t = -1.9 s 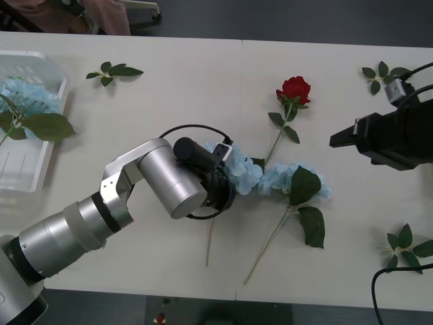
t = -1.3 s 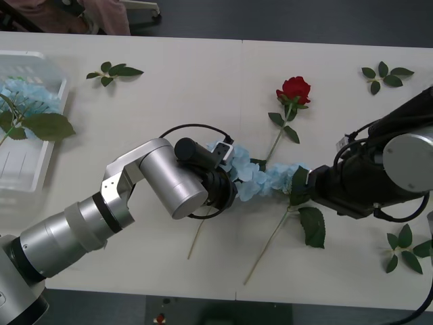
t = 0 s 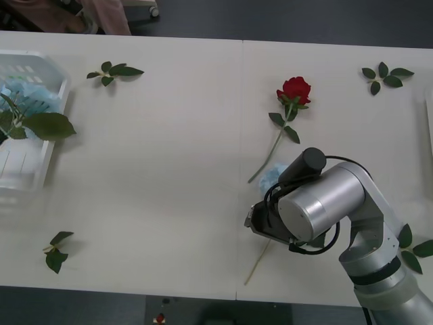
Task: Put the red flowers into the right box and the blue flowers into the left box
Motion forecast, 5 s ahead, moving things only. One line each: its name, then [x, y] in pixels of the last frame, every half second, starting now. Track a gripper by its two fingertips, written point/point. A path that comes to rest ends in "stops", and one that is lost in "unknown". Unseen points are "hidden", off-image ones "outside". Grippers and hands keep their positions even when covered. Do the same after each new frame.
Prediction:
blue hydrangea flower: [293, 204] [293, 204] [293, 204] [293, 204] [282, 202] [286, 176] [294, 145] [295, 101] [289, 56] [275, 44] [275, 43]
robot's left gripper: outside outside outside [13, 103]/outside [137, 146]/[112, 129] [189, 157]/[165, 136] [221, 172]/[196, 146] [208, 188]/[184, 159] [223, 191]/[202, 165] [260, 163]/[236, 145] [270, 153]/[258, 146]
robot's right gripper: [248, 223]/[285, 236] [250, 222]/[286, 236] [251, 222]/[286, 236] [252, 222]/[284, 235] [267, 229]/[269, 230] [274, 223]/[275, 223] [287, 190]/[287, 190] [305, 159]/[305, 159] [269, 96]/[270, 96] [251, 87]/[251, 87] [251, 87]/[251, 87]

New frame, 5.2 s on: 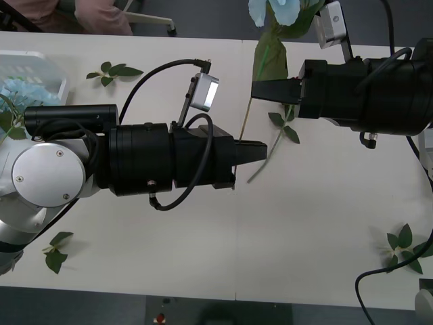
blue hydrangea flower: [275, 42] [275, 45] [131, 35] [3, 42] hidden [3, 110] stops
red rose: [286, 118] [286, 118] [286, 118] [286, 118] [286, 118] [286, 118] [286, 118] [286, 118] [286, 118] [291, 121] [296, 124]
robot's left gripper: [265, 150]/[262, 149] [259, 150]/[259, 150] [138, 115]/[137, 115] outside outside outside outside [81, 144]/[54, 134] [166, 176]/[142, 145] [183, 183]/[162, 145] [170, 159]/[145, 124]
robot's right gripper: [251, 87]/[251, 87] [249, 84]/[253, 89] [248, 82]/[254, 90] [266, 80]/[284, 84] [302, 93]/[329, 112] [295, 106]/[326, 128] [294, 105]/[324, 123] [277, 118]/[306, 134] [276, 121]/[304, 135] [289, 129]/[291, 129] [304, 120]/[304, 121]

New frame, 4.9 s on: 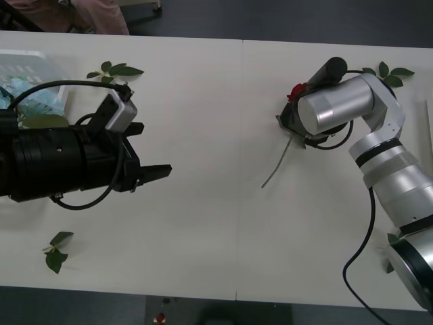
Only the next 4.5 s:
robot's left gripper: [167, 166]/[143, 129] [192, 174]/[169, 139] [192, 179]/[169, 143] stops
robot's right gripper: [295, 128]/[296, 128] [377, 93]/[377, 93] outside outside outside outside outside outside [403, 91]/[409, 60] [350, 132]/[340, 92]

